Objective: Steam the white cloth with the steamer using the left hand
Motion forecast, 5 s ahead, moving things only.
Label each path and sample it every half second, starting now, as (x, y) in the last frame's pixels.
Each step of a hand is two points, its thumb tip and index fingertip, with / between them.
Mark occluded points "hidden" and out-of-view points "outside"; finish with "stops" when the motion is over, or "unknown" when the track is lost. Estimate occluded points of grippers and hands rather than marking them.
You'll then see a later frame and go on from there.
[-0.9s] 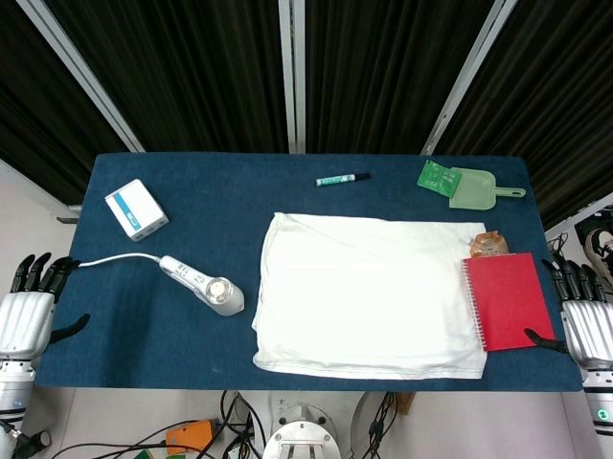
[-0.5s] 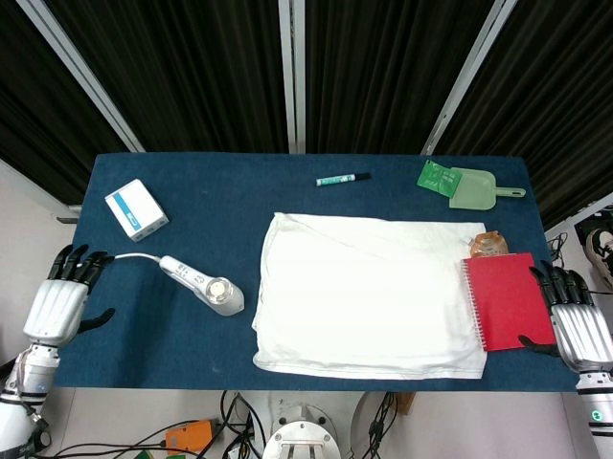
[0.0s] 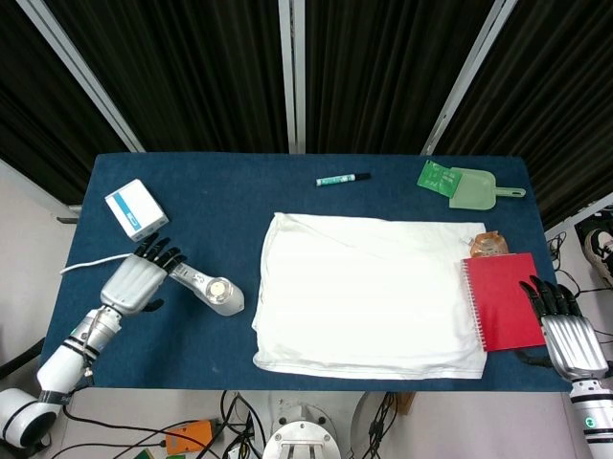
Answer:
white handheld steamer: (205, 287) (205, 287) (206, 288) (208, 291) (207, 295) (216, 286) (272, 294) (297, 292) (278, 265) (269, 265) (273, 284)
left robot hand: (162, 301)/(185, 257) (174, 297)/(196, 262) (178, 299)/(197, 267) (184, 303)/(199, 274) (188, 305)/(196, 283) (201, 302)/(206, 274) (257, 307)/(265, 281) (286, 303)/(291, 277) (271, 279)/(269, 252) (263, 276)/(259, 252) (271, 293)/(266, 271)
right robot hand: (514, 351)/(520, 281) (513, 352)/(522, 284) (514, 351)/(522, 283) (516, 351)/(524, 283) (518, 351)/(527, 283) (502, 359)/(501, 291) (472, 380)/(452, 313) (458, 388)/(433, 322) (455, 380)/(436, 319) (456, 375)/(441, 316) (457, 376)/(442, 316)

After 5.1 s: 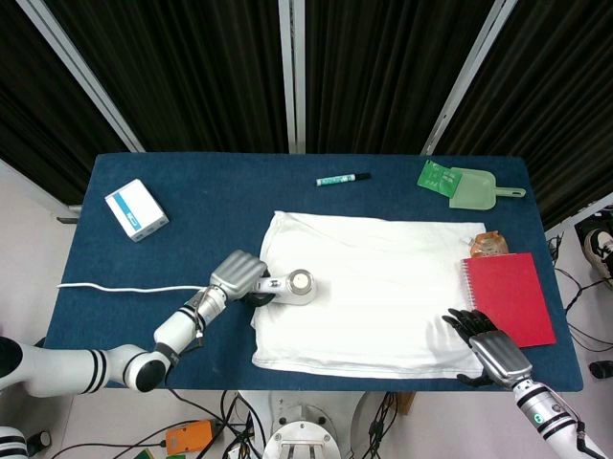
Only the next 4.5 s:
white handheld steamer: (274, 289) (288, 304) (296, 323) (299, 302) (306, 322) (277, 300) (205, 276) (188, 273) stops
left robot hand: (273, 296)/(268, 275) (288, 311)/(284, 291) (295, 329)/(292, 309) (301, 308)/(295, 289) (308, 328)/(304, 308) (275, 309)/(268, 287) (205, 285)/(193, 268) (181, 285)/(171, 255) (132, 297)/(115, 248) (75, 305)/(42, 255)
right robot hand: (457, 376)/(443, 317) (459, 377)/(445, 317) (460, 376)/(445, 316) (460, 374)/(445, 316) (460, 374)/(446, 315) (461, 372)/(449, 312) (462, 370)/(452, 309) (471, 364)/(461, 303) (506, 350)/(508, 285) (545, 340)/(559, 270)

